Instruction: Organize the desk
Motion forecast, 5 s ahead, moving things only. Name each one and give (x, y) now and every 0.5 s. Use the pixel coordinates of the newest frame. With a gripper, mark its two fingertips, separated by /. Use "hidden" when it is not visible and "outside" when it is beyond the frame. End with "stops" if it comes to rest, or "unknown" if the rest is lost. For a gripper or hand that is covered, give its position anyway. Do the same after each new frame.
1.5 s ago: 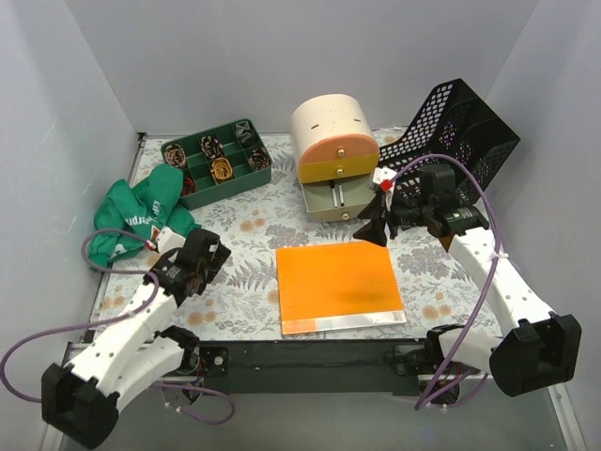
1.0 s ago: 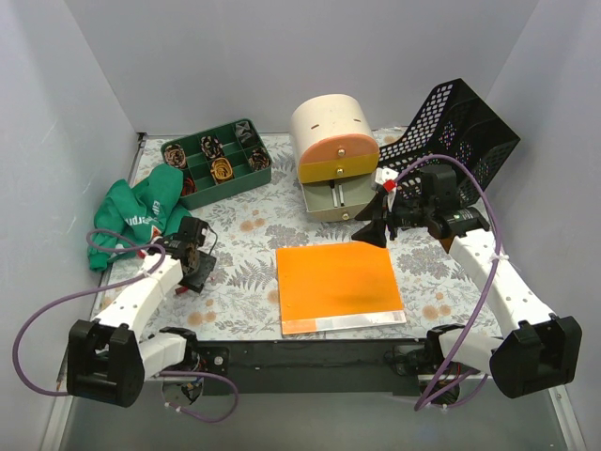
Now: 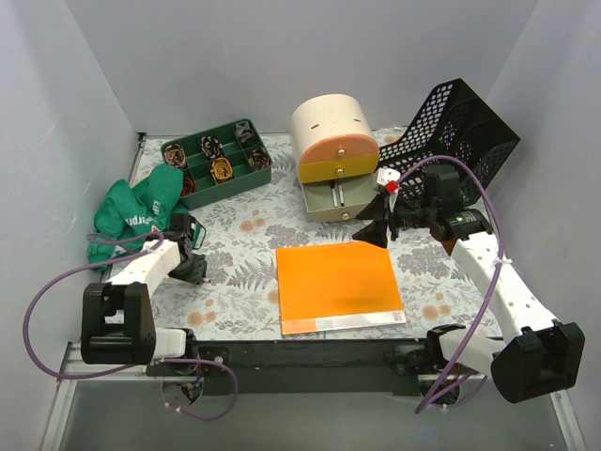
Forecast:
red-capped marker: (193, 280) (236, 239) (282, 197) (311, 196) (338, 195) stops
robot's left gripper: (201, 281)/(203, 278) (226, 260)/(227, 256) (281, 210)/(283, 207) (324, 189)/(326, 190) (324, 180)/(336, 188) (245, 188)/(269, 185) (194, 250)/(202, 226) (182, 265)/(184, 257) (177, 262)/(178, 253) (178, 263)/(179, 254) (183, 268)/(185, 257)
robot's right gripper: (352, 235)/(355, 217) (352, 234)/(356, 216) (357, 230)/(363, 212) (373, 221)/(381, 204) stops

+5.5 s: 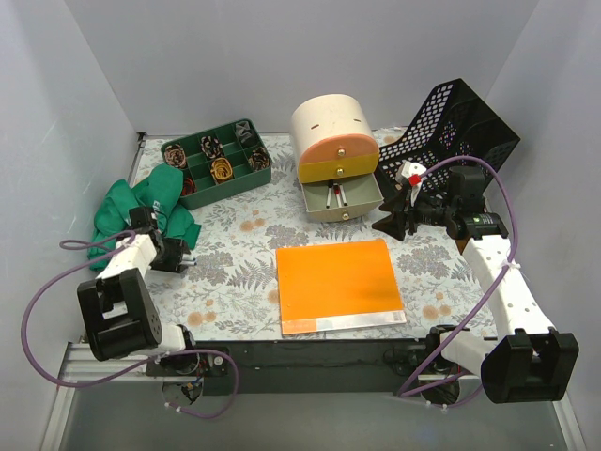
blue-capped marker: (181, 258) (181, 258) (184, 258) (186, 258) (189, 256) (224, 237) (260, 217) (311, 185) (342, 190) stops
blue-capped marker: (182, 263) (182, 263) (185, 263) (187, 263) (192, 261) (201, 258) (209, 255) stops
robot's left gripper: (185, 266)/(187, 255) (184, 258)/(185, 249) (183, 264)/(185, 252) (182, 258)/(183, 255) (194, 257)/(195, 254) (222, 243)/(222, 241) (262, 228)/(263, 227) (312, 192)/(314, 192) (321, 188)/(330, 193) (277, 191)/(305, 196) (217, 244)/(240, 227)

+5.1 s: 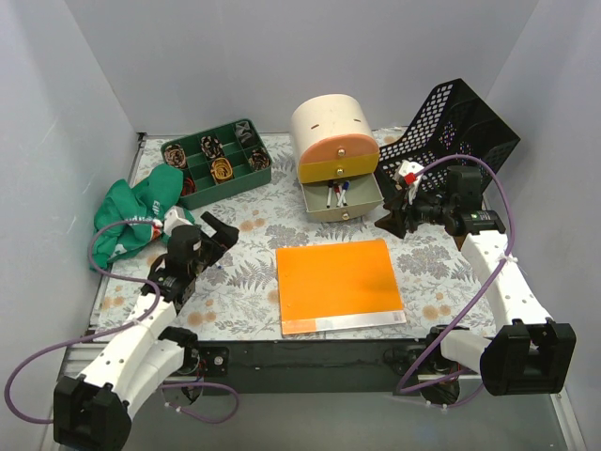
blue-capped marker: (210, 255) (210, 255) (210, 255) (210, 255) (226, 242) (256, 217) (307, 195) (322, 183) (341, 193) stops
robot's left gripper: (214, 249)/(236, 229) (205, 262)/(225, 235) (201, 258)/(212, 243) (205, 256)/(209, 251) (214, 251)/(216, 248) (258, 213)/(260, 212) (309, 193)/(311, 194) (324, 181)/(326, 182) (323, 172)/(330, 178) (280, 179)/(306, 193) (271, 197)/(299, 203)
robot's right gripper: (374, 222)/(383, 206) (374, 222)/(383, 206) (375, 222)/(383, 206) (375, 222)/(384, 206) (375, 221)/(384, 205) (375, 221)/(384, 205) (376, 221)/(385, 205) (377, 221)/(386, 204) (376, 224)/(384, 208) (371, 249)/(373, 232) (399, 232)/(402, 222)

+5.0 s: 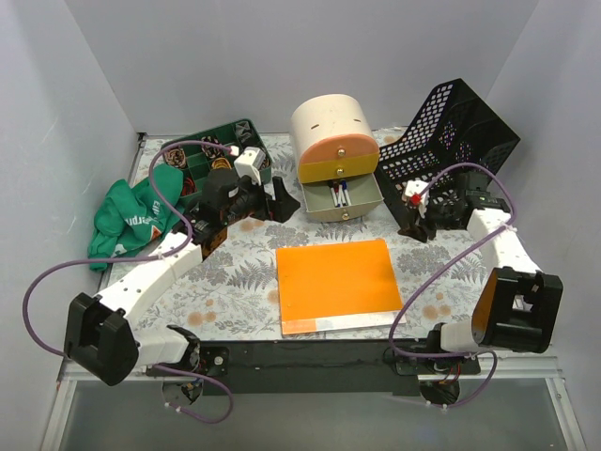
grey-green drawer: (341, 199) (341, 199) (341, 199) (340, 198) (333, 171) (331, 167) (326, 159) stops
round cream drawer cabinet: (334, 147) (334, 147) (334, 147) (334, 145) (321, 124) stops
robot's left gripper: (272, 197)/(299, 203) (260, 188)/(290, 199) (245, 188)/(277, 201) (233, 182)/(268, 195) (230, 181)/(265, 194) (231, 181)/(266, 194) (231, 181)/(266, 194) (232, 182)/(267, 195) (233, 183)/(268, 196) (239, 186)/(272, 199) (239, 185)/(272, 199)
robot's right gripper: (396, 232)/(399, 221) (389, 234)/(390, 229) (366, 237)/(366, 236) (355, 224)/(355, 219) (340, 196)/(346, 177) (325, 184)/(326, 182) (318, 181)/(326, 166) (317, 181)/(328, 156) (314, 179)/(321, 153) (338, 165)/(345, 142) (341, 169)/(341, 169)

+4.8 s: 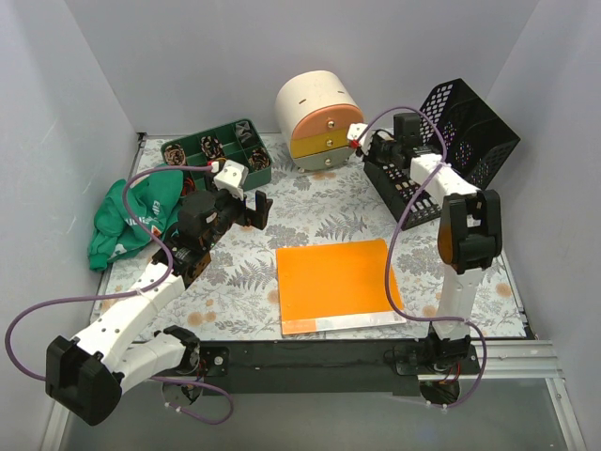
orange folder: (338, 287) (338, 287) (338, 287) (338, 287) (338, 287) (338, 287) (329, 275) (324, 269) (320, 267) (316, 261) (316, 245)
robot's left gripper: (239, 185)/(272, 199) (239, 185)/(272, 199) (241, 186)/(273, 201) (276, 211)/(298, 233) (271, 274)/(293, 275) (268, 293)/(287, 279) (269, 298)/(290, 282) (264, 274)/(284, 262) (262, 294)/(277, 273) (275, 286)/(282, 275) (286, 241)/(288, 242)
robot's right gripper: (355, 155)/(355, 155) (334, 161)/(335, 159) (339, 178)/(341, 169) (350, 220)/(355, 196) (365, 299)/(359, 268) (355, 331)/(341, 303) (348, 315)/(341, 295) (345, 300)/(345, 300) (343, 287)/(343, 287) (338, 291)/(338, 291) (341, 278)/(340, 243)

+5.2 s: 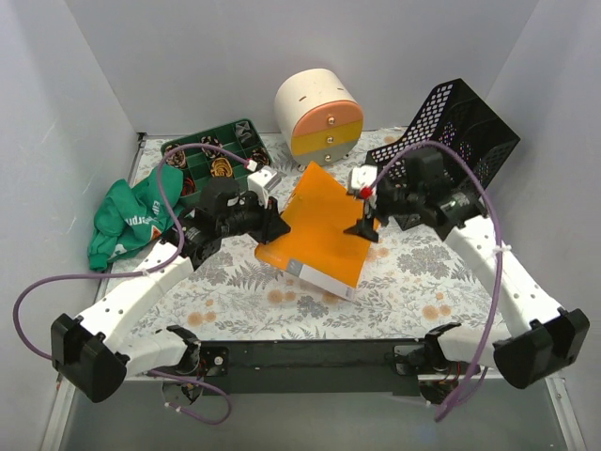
orange folder: (319, 231) (315, 230) (319, 239) (356, 209) (344, 217) (343, 222) (339, 223) (349, 191) (391, 147) (425, 135) (443, 129)
robot's left gripper: (287, 226)/(290, 228) (285, 220)/(288, 224) (290, 221)/(293, 226) (262, 198)/(286, 230) (299, 221)/(308, 250) (308, 214)/(311, 231) (307, 213)/(308, 216) (321, 178)/(323, 180) (361, 131)/(362, 133) (402, 121)/(403, 123) (420, 121)/(421, 123)
robot's right gripper: (343, 231)/(346, 196) (343, 223)/(341, 194) (332, 225)/(332, 225) (374, 201)/(374, 201) (367, 205)/(367, 205) (365, 210)/(365, 210) (368, 221)/(366, 188) (405, 149)/(438, 119) (463, 86)/(519, 69) (456, 97)/(508, 83) (451, 103)/(501, 90)

